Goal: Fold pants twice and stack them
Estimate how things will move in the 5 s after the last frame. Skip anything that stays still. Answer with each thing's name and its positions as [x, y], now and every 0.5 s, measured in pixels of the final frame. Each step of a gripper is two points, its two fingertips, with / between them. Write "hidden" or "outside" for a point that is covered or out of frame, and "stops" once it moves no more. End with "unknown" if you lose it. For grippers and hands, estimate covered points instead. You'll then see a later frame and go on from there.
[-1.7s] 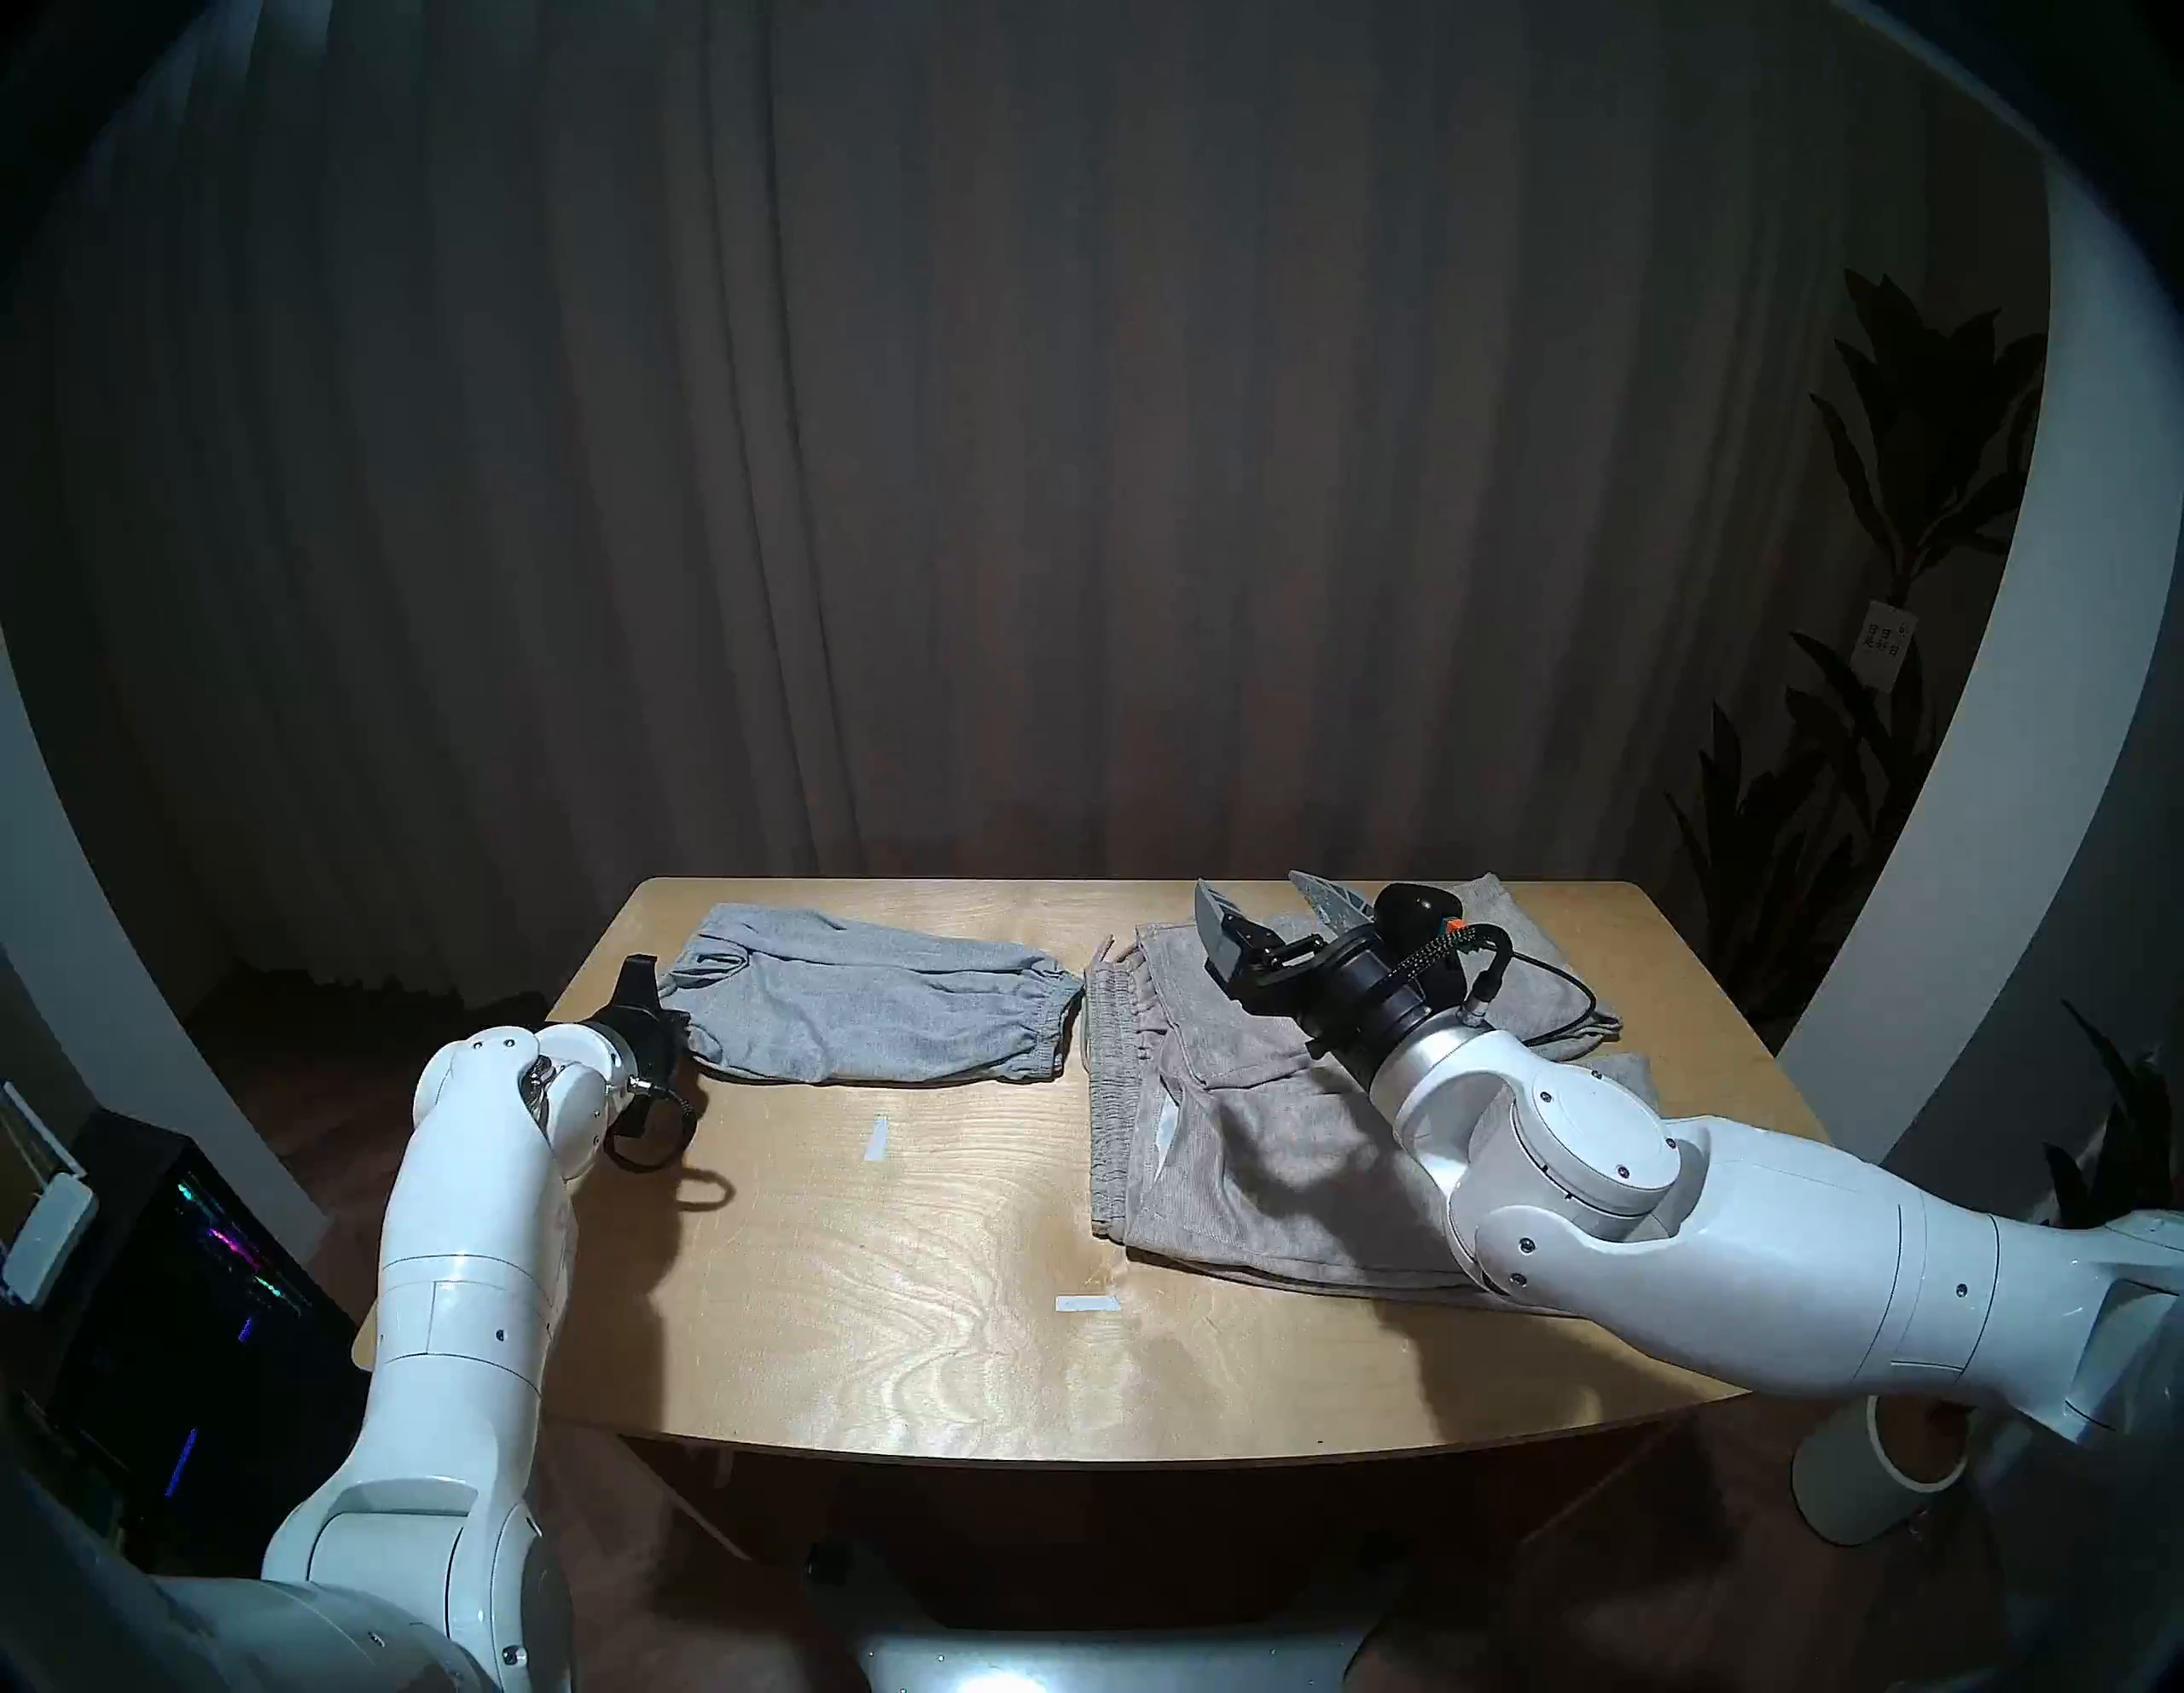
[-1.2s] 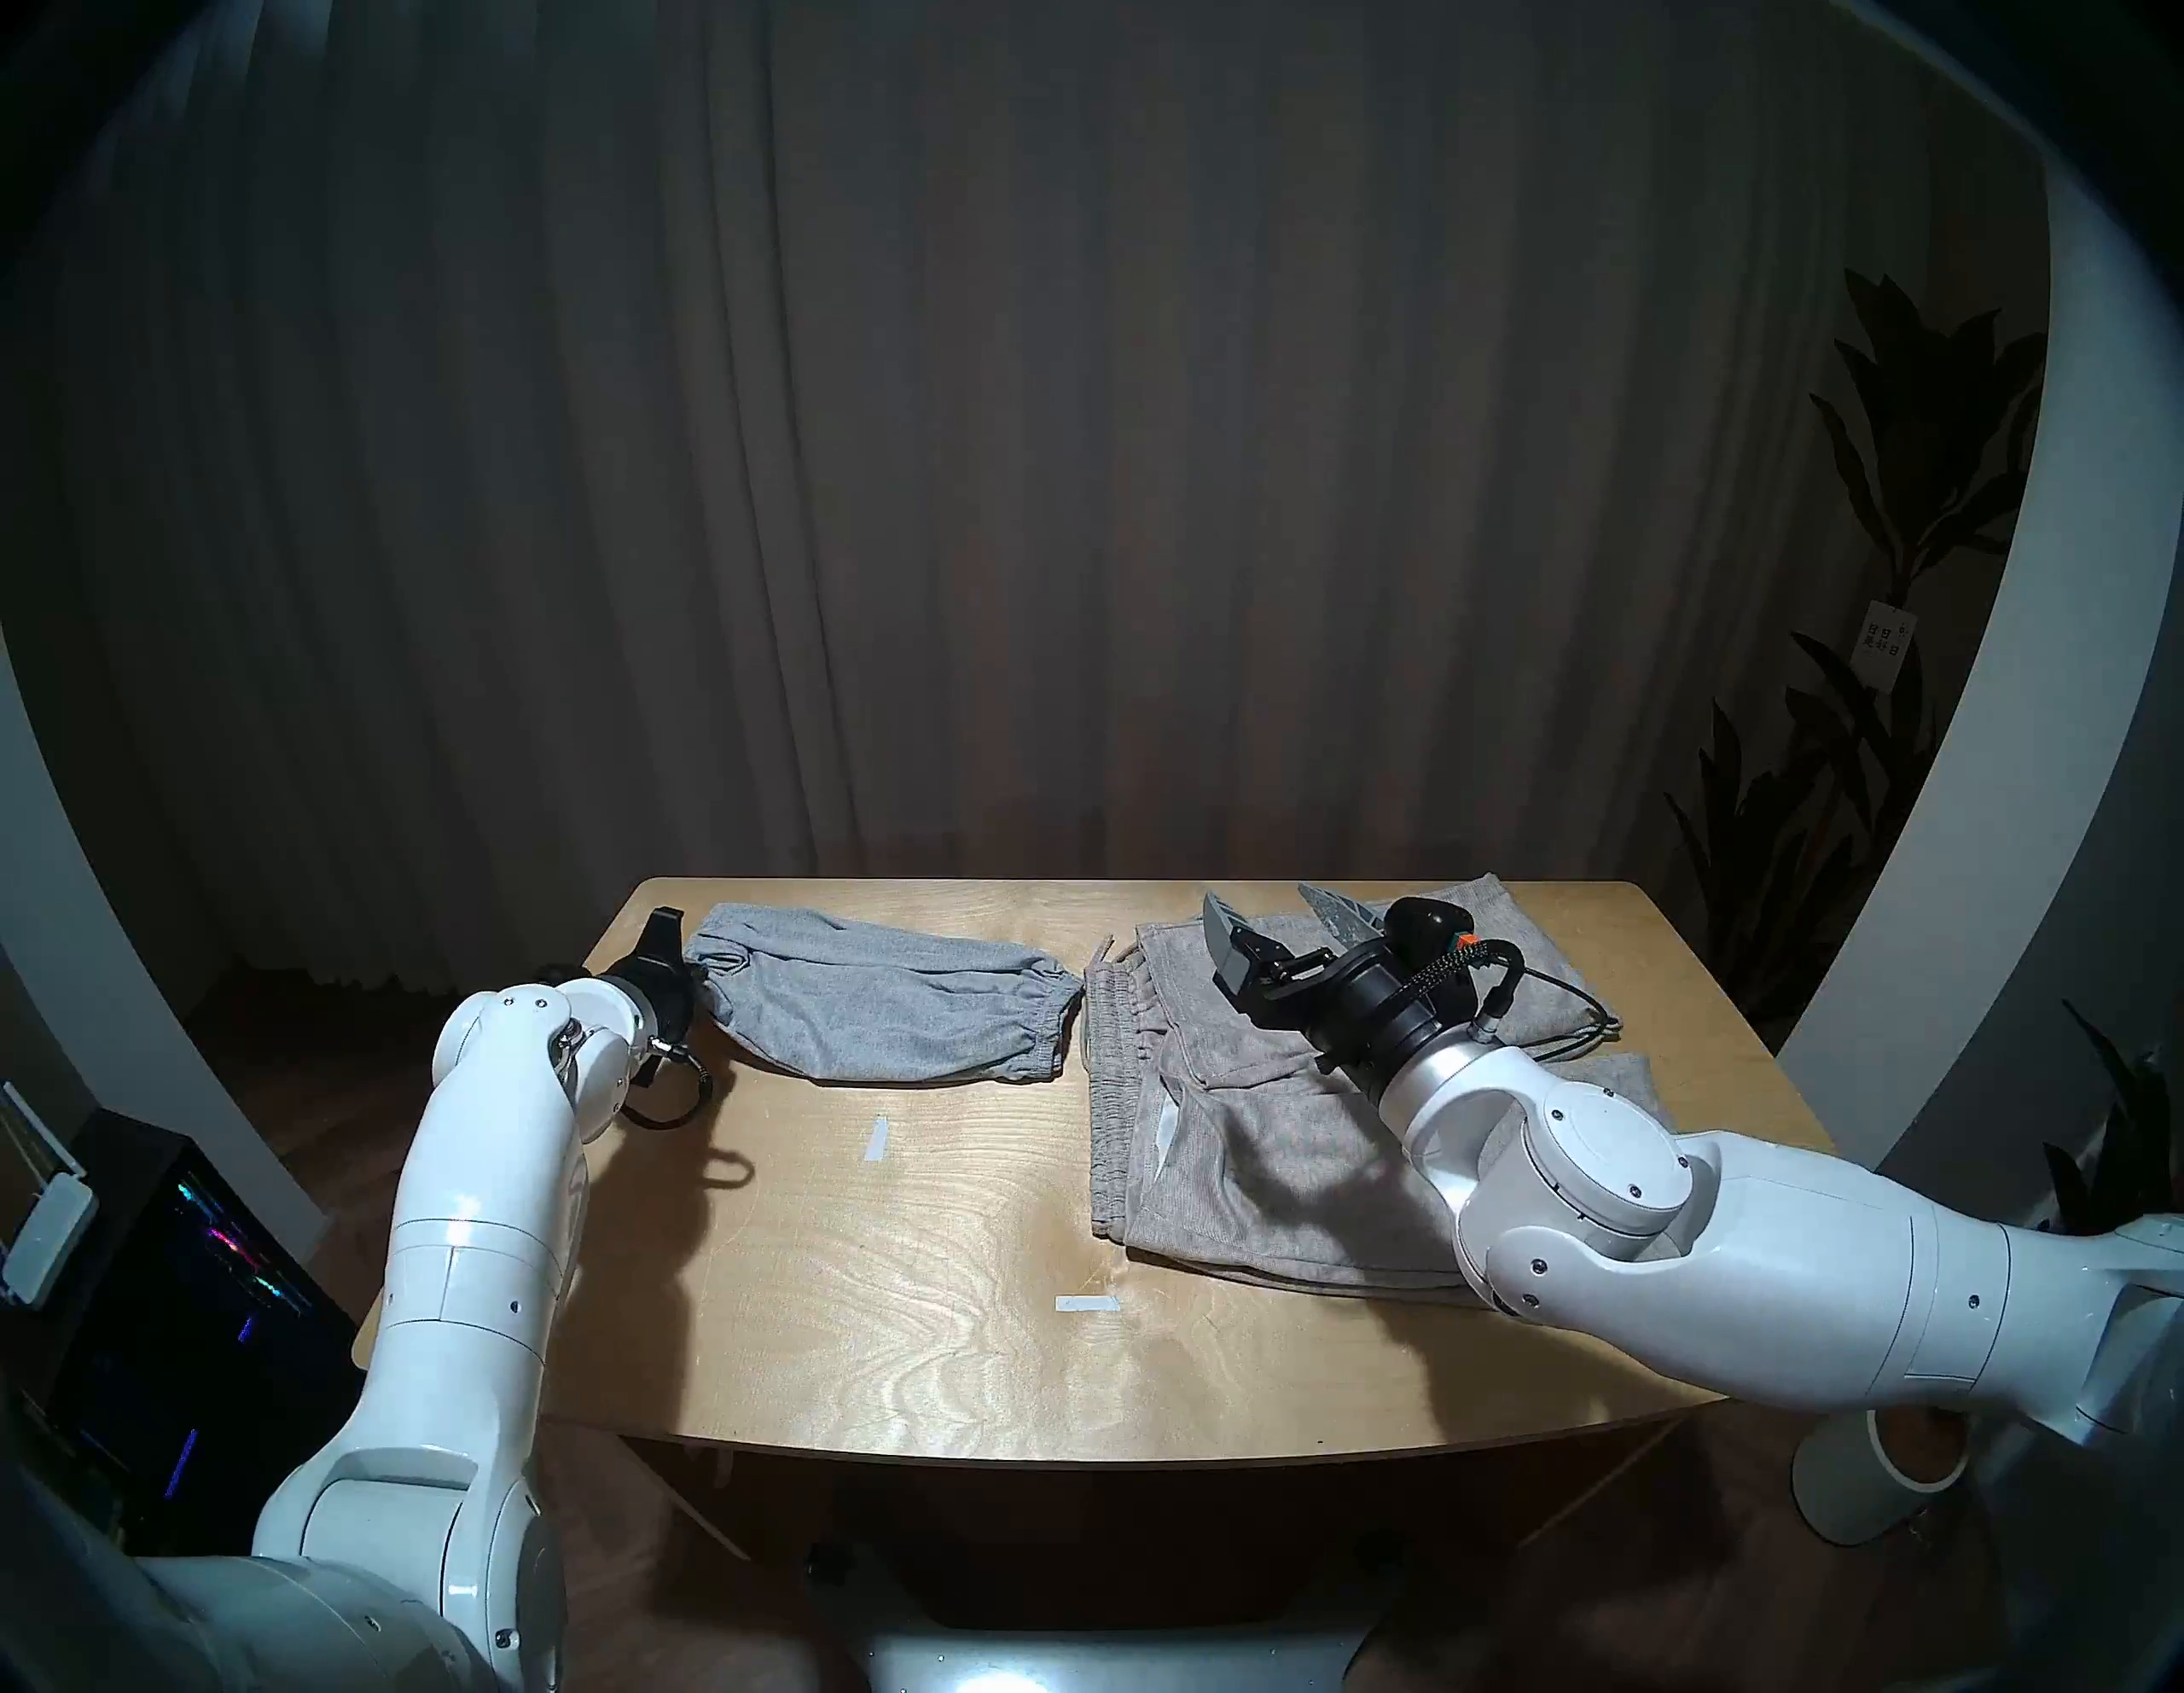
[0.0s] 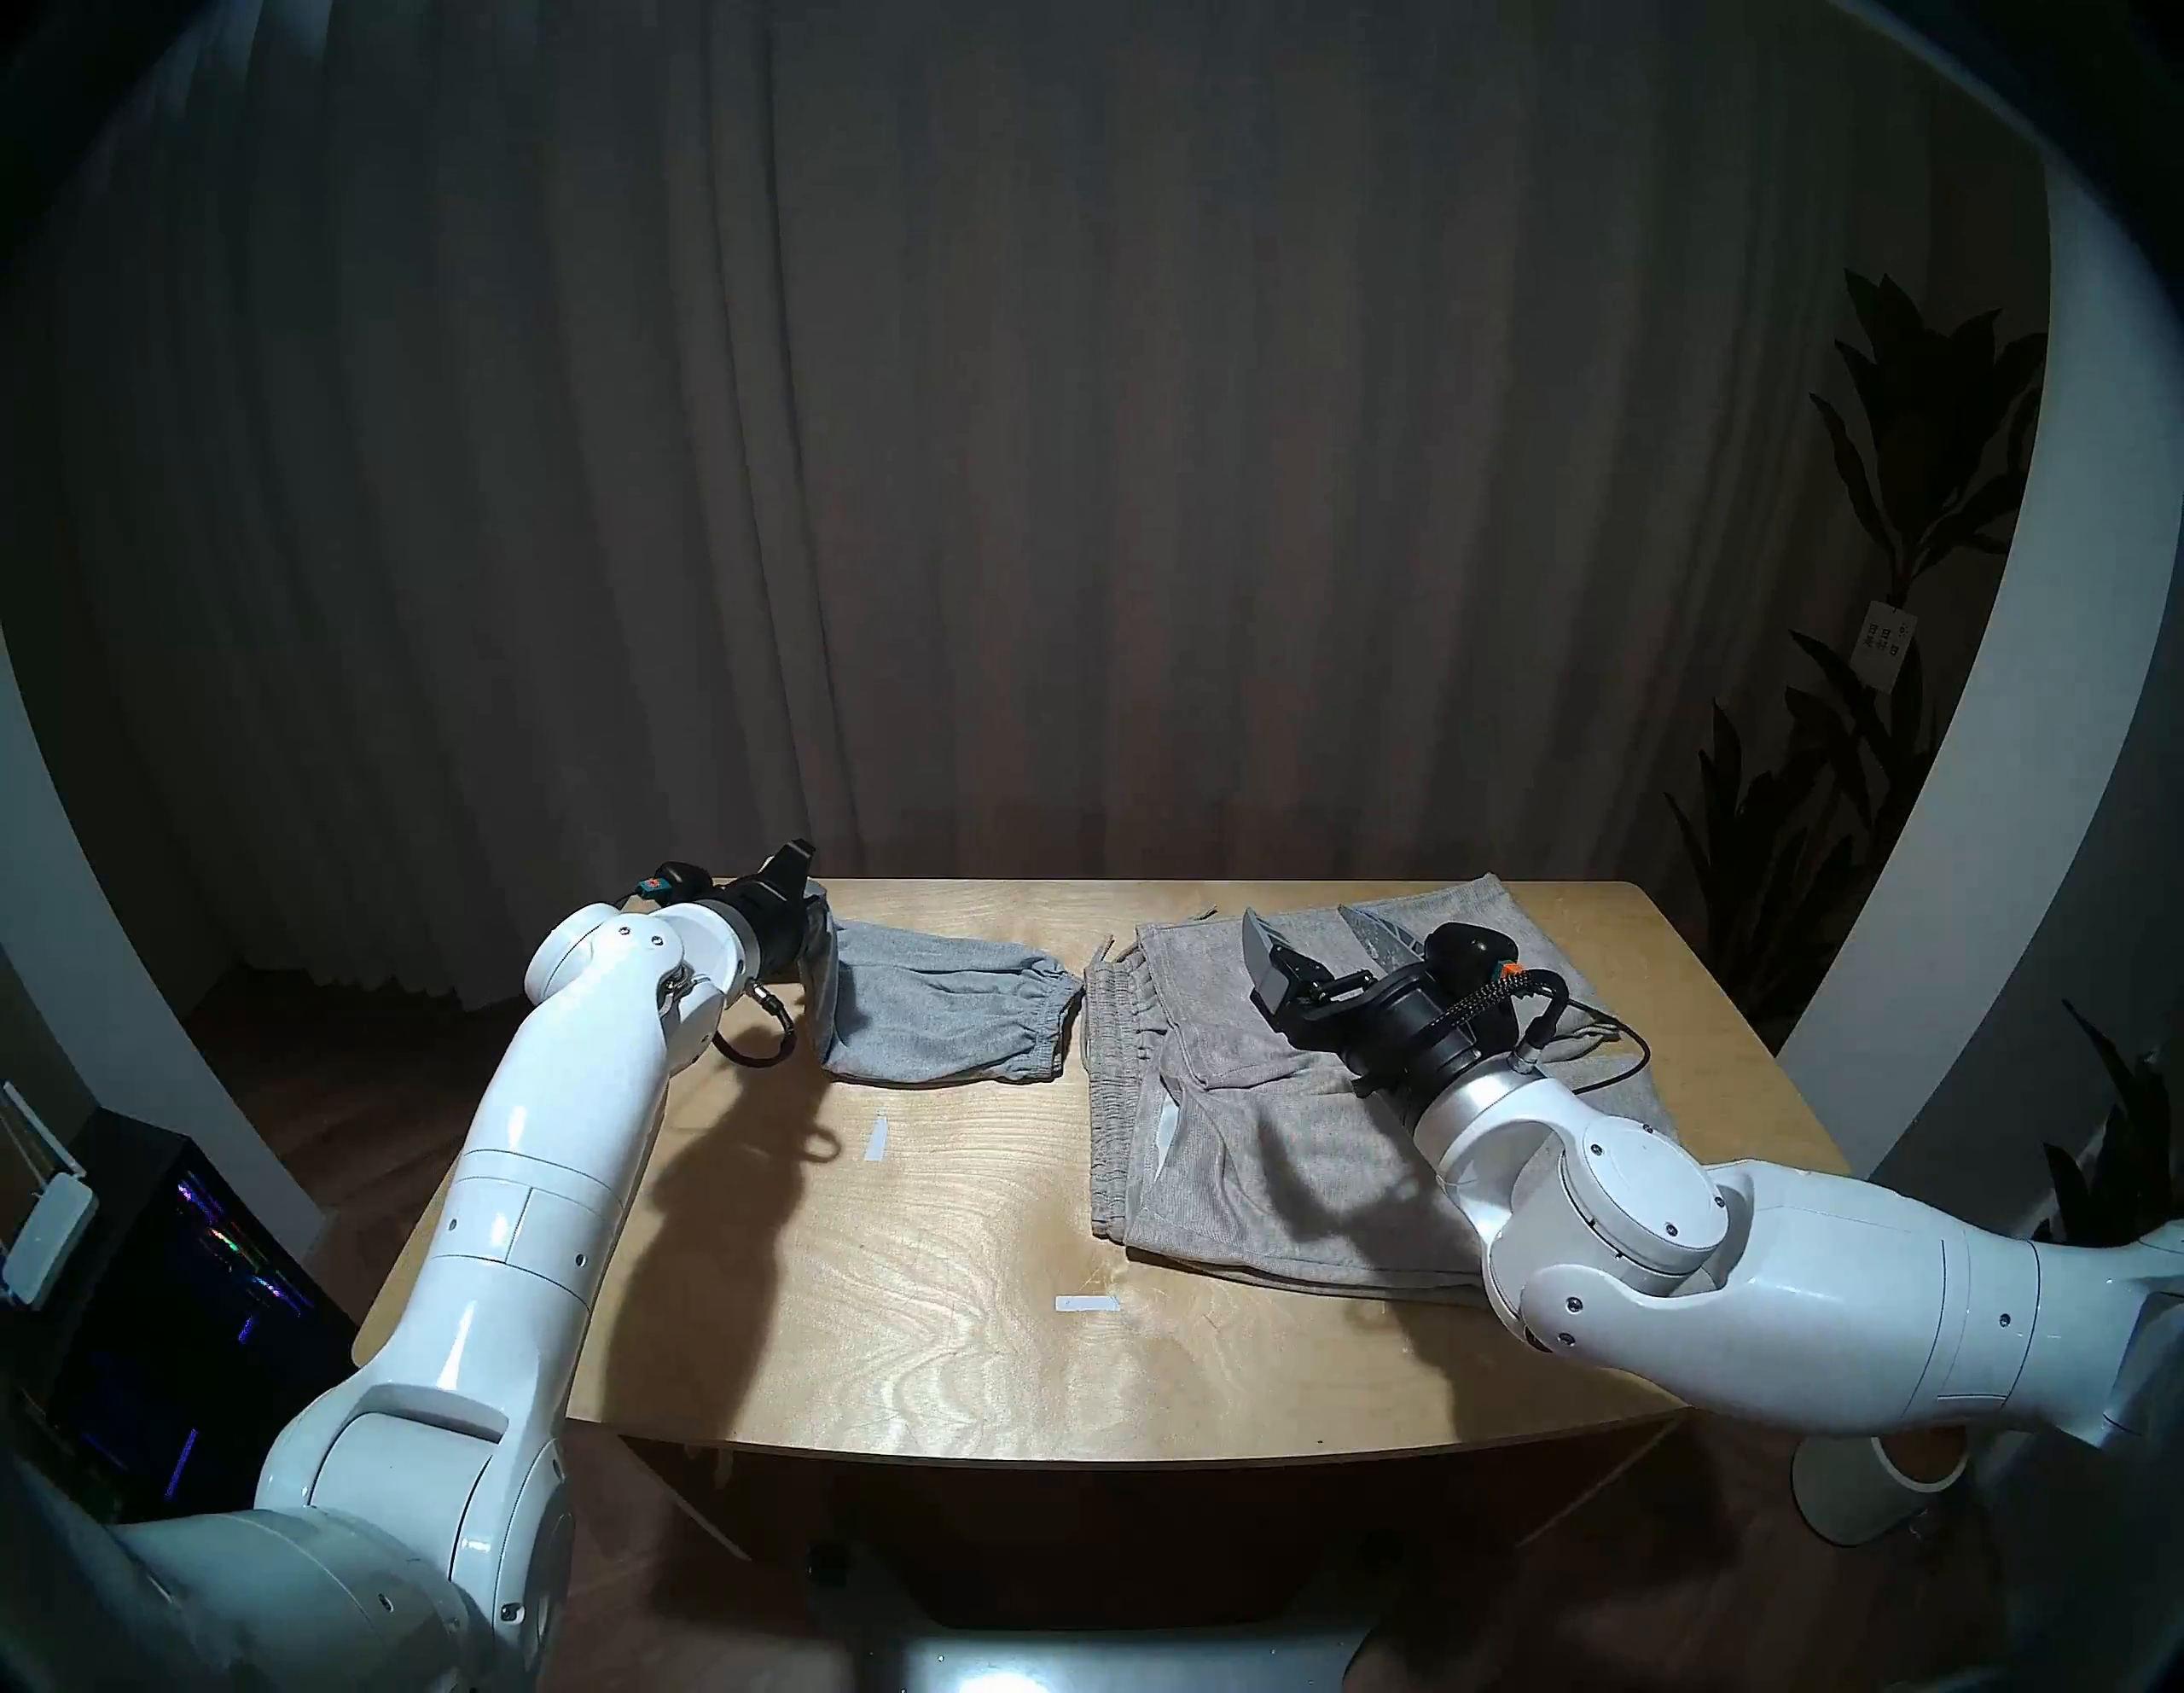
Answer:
blue-gray pants: [921, 1000] [946, 1005] [964, 1003] [974, 1000] [979, 1000] stops
robot's left gripper: [825, 891]/[827, 889] [914, 918]/[915, 916] [1001, 939]/[1003, 939] [1037, 1034]/[1039, 1034] [1009, 1025]/[1083, 1035] [1062, 1008]/[1138, 1017] [1087, 1036]/[1162, 1047] [1030, 964]/[1099, 936] [922, 920]/[955, 849] [919, 960]/[940, 882] [916, 967]/[942, 891]

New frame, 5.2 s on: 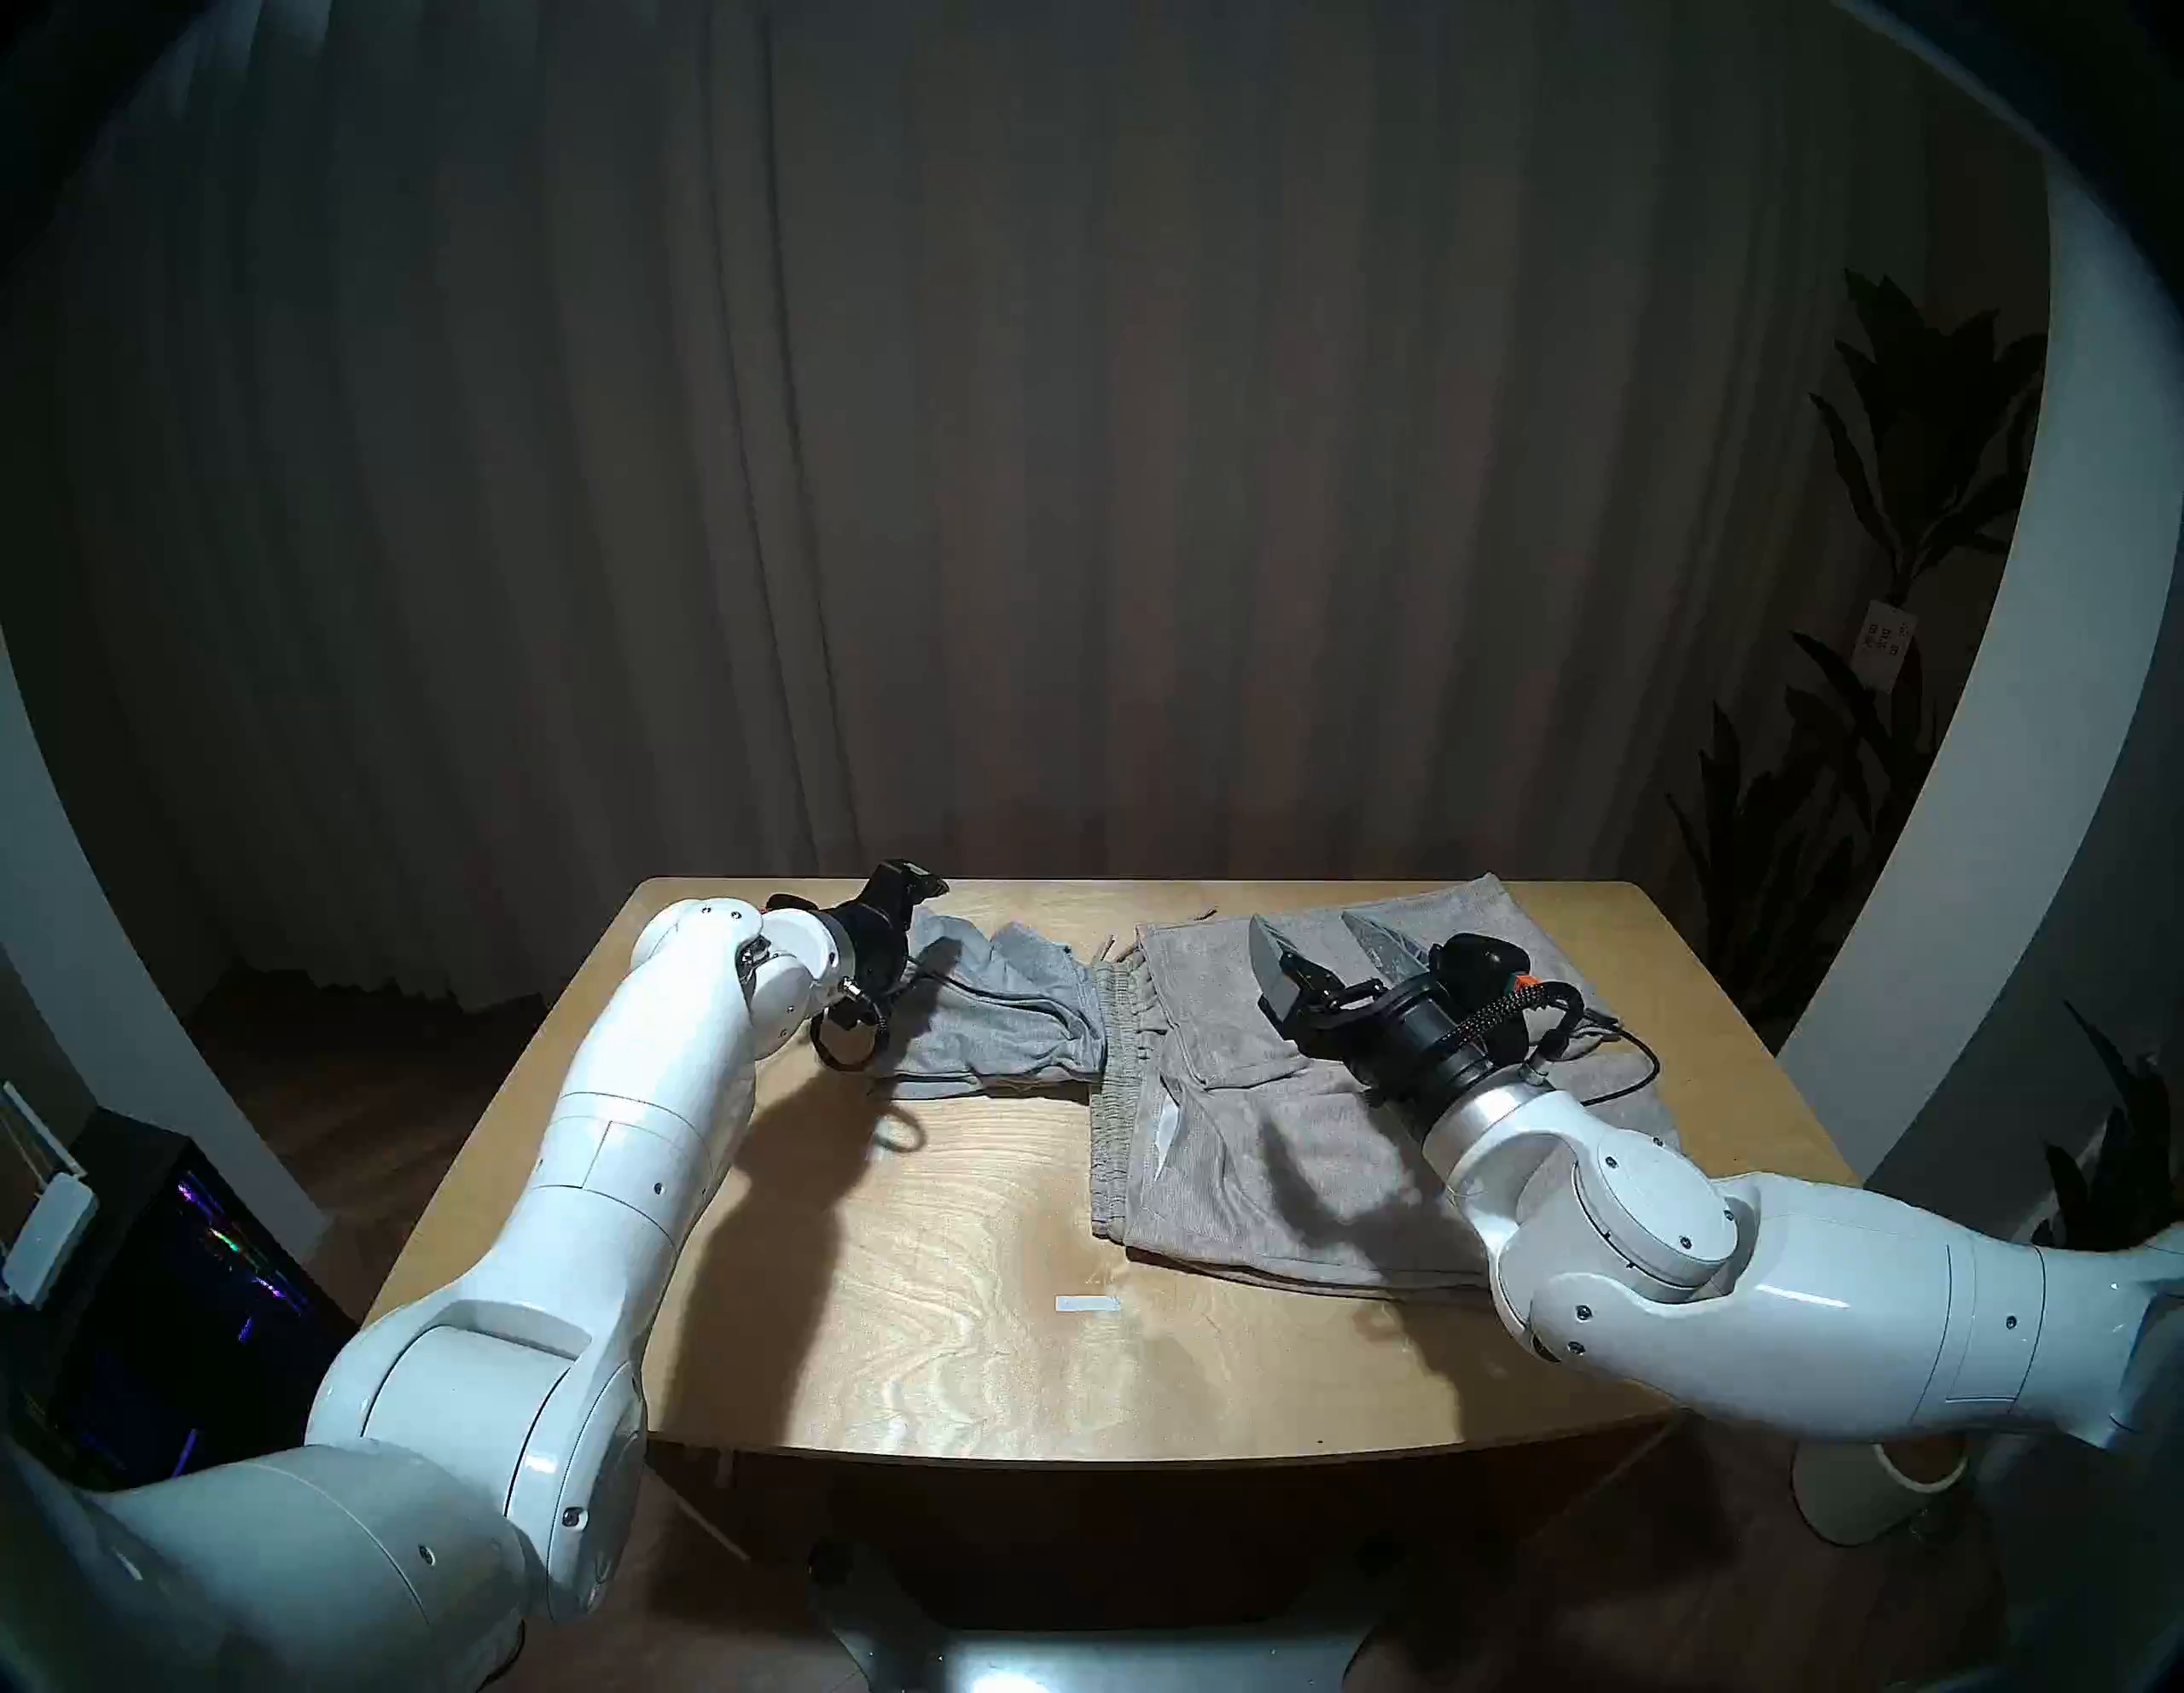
robot's left gripper: [920, 968]/[947, 893] [930, 949]/[959, 876] [966, 951]/[999, 880] [978, 954]/[1013, 886] [998, 925]/[1004, 912] [1016, 927]/[1017, 925] [1038, 927]/[1040, 925] [1086, 923]/[1086, 921] [1090, 931]/[1091, 929] [1111, 908]/[1112, 906] [1109, 940]/[1139, 866]
robot's right gripper: [1339, 915]/[1255, 916] [1343, 914]/[1259, 915] [1349, 912]/[1264, 912] [1362, 913]/[1277, 912] [1365, 914]/[1281, 913] [1378, 916]/[1294, 915] [1382, 921]/[1298, 919] [1391, 923]/[1308, 920] [1400, 921]/[1317, 919] [1413, 924]/[1329, 921] [1431, 925]/[1346, 921]

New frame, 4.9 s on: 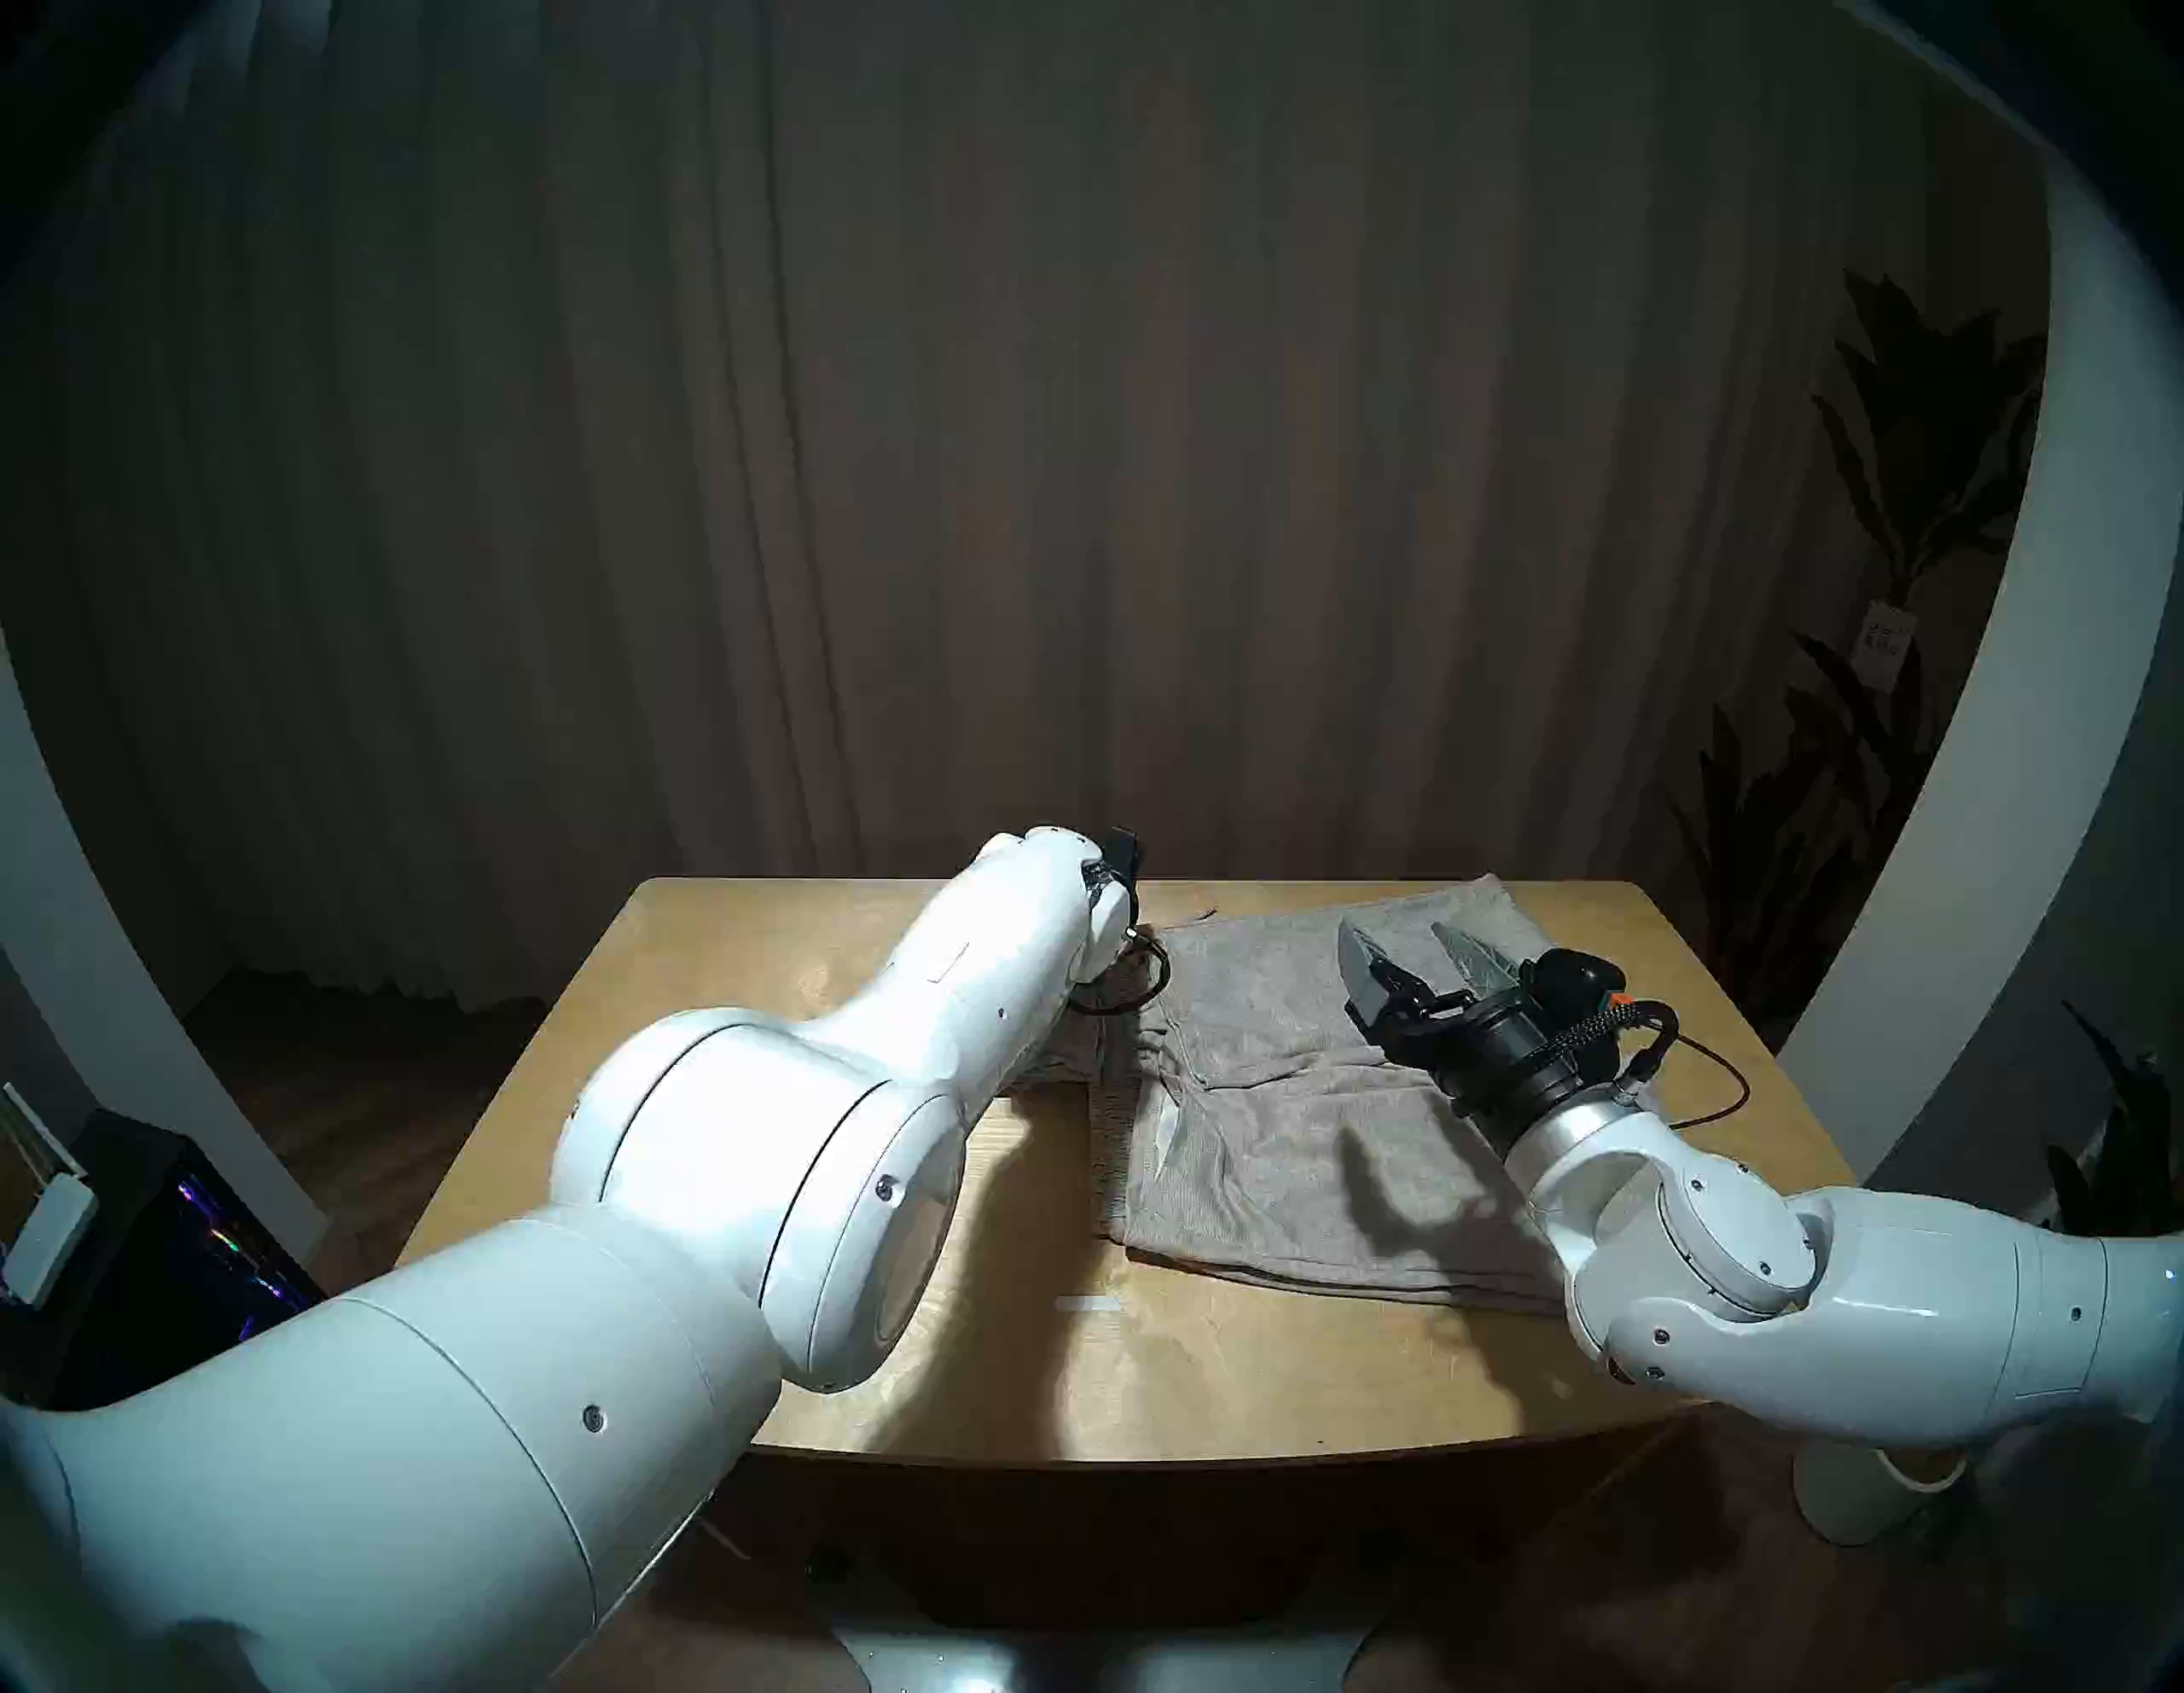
robot's left gripper: [1105, 942]/[1136, 869] [1129, 912]/[1153, 835] [1066, 853]/[1086, 776] [1030, 900]/[1043, 822] [1072, 910]/[1082, 830] [1077, 934]/[1086, 853] [1079, 899]/[1086, 816] [1018, 894]/[1023, 811] [1031, 935]/[1041, 851] [1028, 977]/[1042, 894] [1063, 959]/[1080, 876]
robot's right gripper: [1429, 925]/[1345, 921] [1434, 926]/[1350, 922] [1427, 929]/[1343, 926] [1407, 923]/[1325, 921] [1408, 929]/[1325, 927] [1408, 937]/[1325, 937] stops

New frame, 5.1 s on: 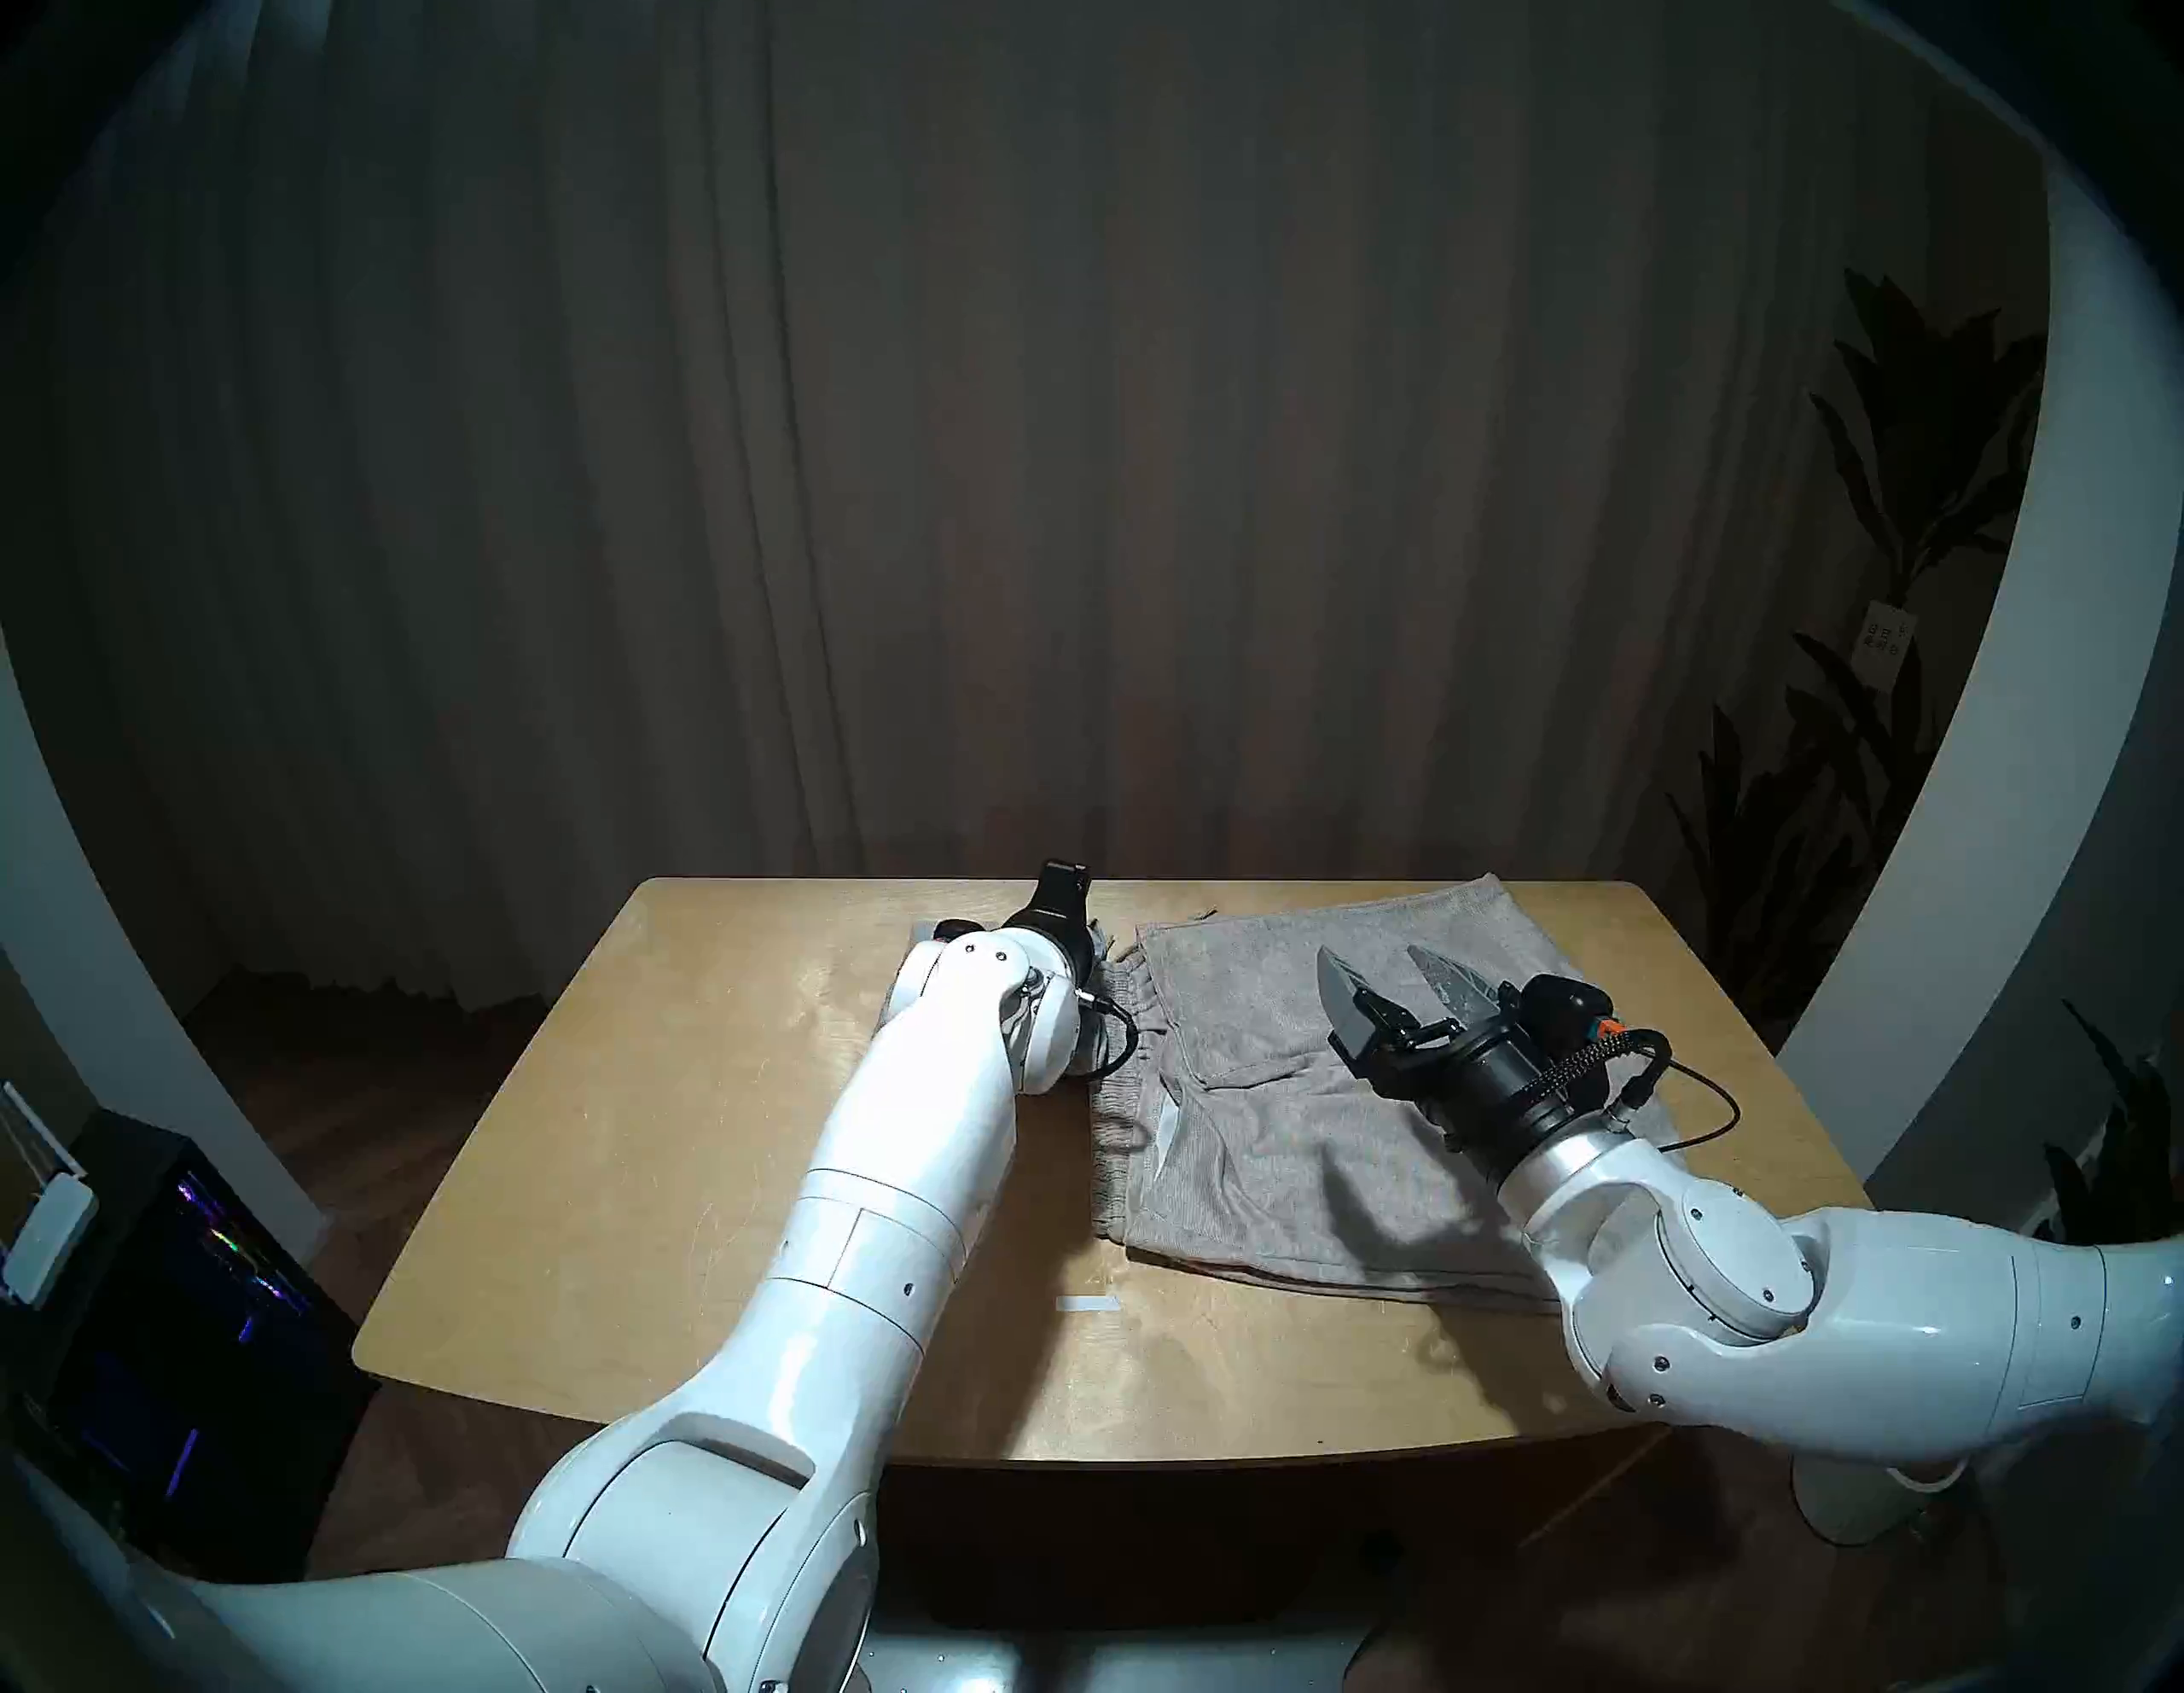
robot's left gripper: [1067, 967]/[1084, 885] [1093, 972]/[1112, 891] [1136, 974]/[1154, 893] [1117, 856]/[1118, 769] [982, 799]/[962, 710] [848, 864]/[824, 775] [816, 932]/[799, 838] [898, 1021]/[899, 921] [991, 1115]/[1006, 1007] [1036, 1209]/[1057, 1096] [1054, 1236]/[1075, 1121]
robot's right gripper: [1405, 949]/[1323, 949] [1417, 954]/[1335, 954] [1432, 956]/[1351, 955] [1441, 977]/[1364, 962] [1500, 1052]/[1430, 1013] [1517, 1165]/[1451, 1112] [1553, 1184]/[1490, 1126] [1582, 1186]/[1520, 1128] [1614, 1143]/[1554, 1092] [1647, 1176]/[1594, 1114] [1638, 1214]/[1594, 1140]

